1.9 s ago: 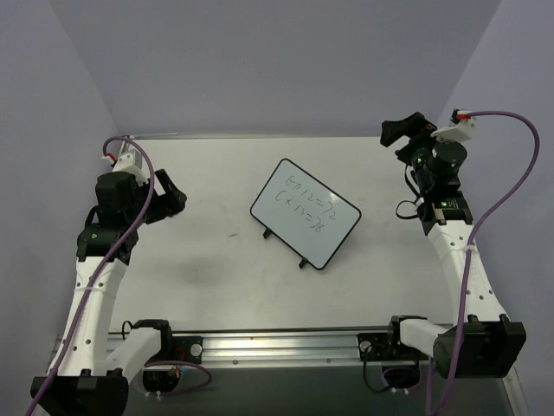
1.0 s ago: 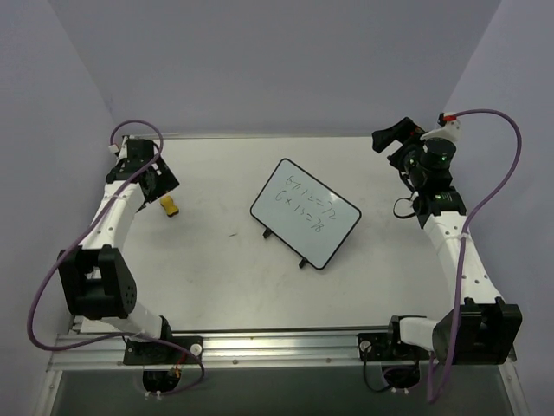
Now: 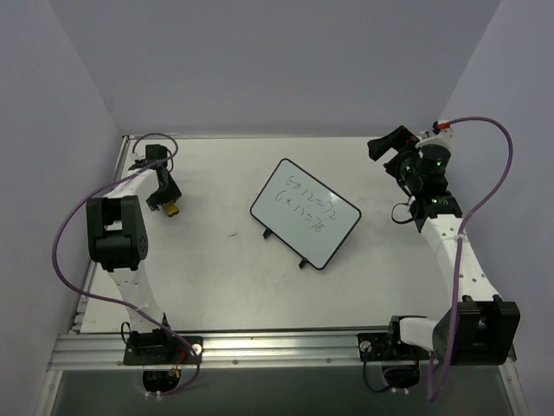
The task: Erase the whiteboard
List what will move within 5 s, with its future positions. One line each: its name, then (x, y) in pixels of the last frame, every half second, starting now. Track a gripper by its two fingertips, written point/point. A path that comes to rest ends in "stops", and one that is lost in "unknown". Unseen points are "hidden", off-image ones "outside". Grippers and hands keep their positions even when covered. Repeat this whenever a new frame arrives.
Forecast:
yellow bone-shaped eraser: (169, 205) (169, 205) (169, 205) (169, 205) (169, 205) (169, 205) (169, 205) (169, 205) (170, 205) (175, 200) (254, 183)
robot's left gripper: (159, 209)/(173, 202) (160, 207)/(173, 201) (161, 207)/(173, 200) (161, 205)/(173, 199) (161, 205)/(173, 199) (162, 207)/(174, 201) (162, 207)/(174, 201) (163, 209)/(174, 202) (164, 208)/(173, 203) (171, 201)/(178, 197) (253, 177)/(261, 176)
robot's right gripper: (371, 142)/(394, 159) (371, 142)/(394, 159) (371, 142)/(394, 159) (371, 142)/(394, 159) (371, 142)/(394, 159) (371, 143)/(394, 160) (370, 143)/(394, 160) (370, 144)/(394, 161) (370, 144)/(393, 161) (367, 149)/(390, 165) (356, 158)/(380, 170)

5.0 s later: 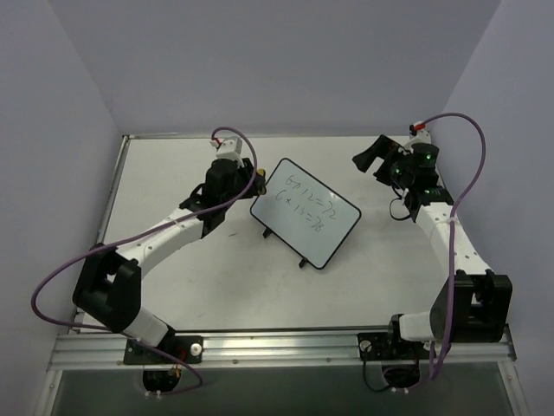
yellow bone-shaped eraser: (261, 182) (297, 199) (307, 205) (297, 206) (288, 203) (285, 200) (282, 191) (281, 176) (287, 181) (301, 187) (290, 183)
robot's left gripper: (255, 179)/(263, 178) (296, 196)/(303, 198) (309, 205)/(316, 209) (292, 203)/(300, 205) (284, 200)/(292, 201) (281, 200)/(289, 201) (277, 190)/(285, 192) (273, 171)/(280, 173) (282, 177)/(290, 180) (298, 184)/(306, 188) (278, 176)/(285, 179)
robot's right gripper: (355, 158)/(379, 170) (355, 179)/(379, 189) (349, 173)/(369, 182) (325, 168)/(338, 170) (310, 175)/(316, 174) (309, 180)/(312, 179) stops

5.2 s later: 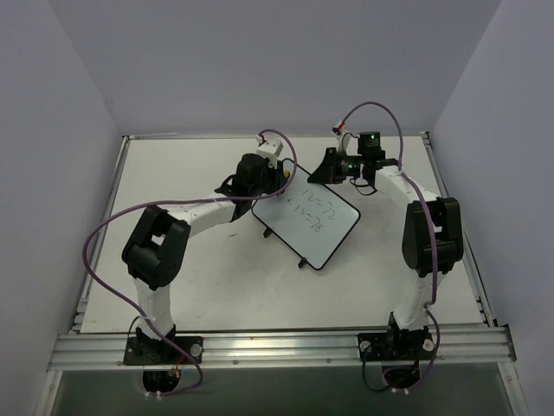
yellow bone-shaped eraser: (285, 181) (290, 183) (287, 180) (285, 179) (299, 189) (317, 200) (328, 210) (327, 212) (320, 210) (335, 228) (327, 216)
robot's left gripper: (280, 178)/(287, 180) (285, 180)/(292, 183) (282, 178)/(289, 180) (278, 174)/(285, 176) (293, 186)/(301, 190) (310, 196)/(317, 200) (331, 212)/(338, 217) (316, 206)/(324, 210) (309, 205)/(316, 208) (332, 227)/(338, 233) (325, 220)/(332, 224)

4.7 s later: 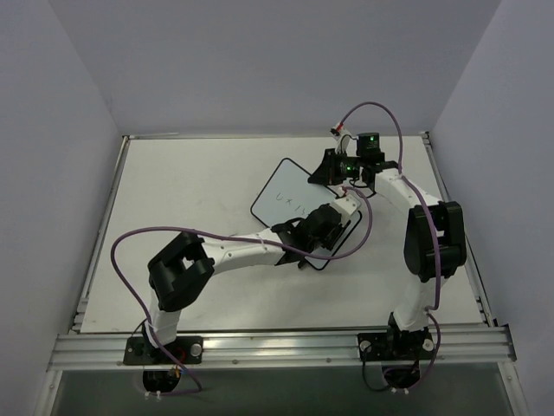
yellow bone-shaped eraser: (340, 232) (316, 201) (316, 211) (323, 229) (326, 232) (293, 211) (276, 206) (259, 200) (268, 200) (277, 195) (285, 196)
robot's left gripper: (331, 226)/(338, 232) (306, 202)/(313, 205) (298, 200)/(305, 203) (322, 224)/(329, 229) (320, 225)/(327, 229) (286, 206)/(293, 208) (251, 201)/(259, 201) (253, 199)/(261, 200) (266, 199)/(273, 201) (272, 185)/(280, 187) (283, 192)/(290, 195)

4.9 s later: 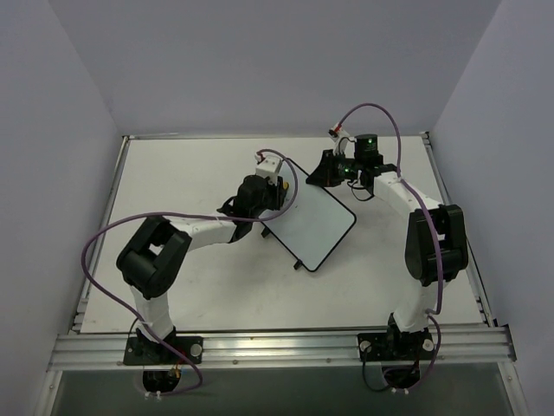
yellow bone-shaped eraser: (283, 194) (297, 208) (286, 206) (270, 196) (288, 203) (318, 221) (333, 225) (320, 212) (309, 204) (310, 211) (291, 203)
robot's left gripper: (279, 189)/(286, 192) (304, 212)/(312, 215) (268, 193)/(275, 195) (263, 193)/(270, 194) (281, 196)/(288, 199) (316, 217)/(323, 221) (334, 219)/(341, 225) (304, 195)/(312, 199) (303, 199)/(310, 202) (318, 218)/(325, 223) (282, 191)/(289, 194)

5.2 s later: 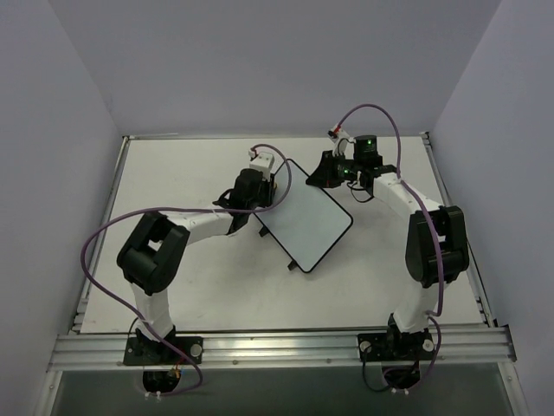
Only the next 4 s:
yellow bone-shaped eraser: (273, 192) (267, 200) (259, 192) (245, 182) (205, 166) (177, 180) (158, 241) (139, 281) (139, 281)
robot's left gripper: (266, 189)/(274, 191) (259, 196)/(267, 198) (252, 187)/(260, 188) (238, 179)/(246, 179) (205, 167)/(213, 164) (164, 170)/(170, 165) (155, 235)/(159, 227) (133, 265)/(142, 240) (148, 199)/(174, 181)
robot's right gripper: (306, 182)/(308, 181) (305, 182)/(307, 181) (302, 183)/(309, 182) (297, 187)/(312, 183) (314, 162)/(332, 163) (330, 153)/(352, 156) (330, 166)/(353, 169) (330, 168)/(355, 172) (333, 162)/(361, 166)

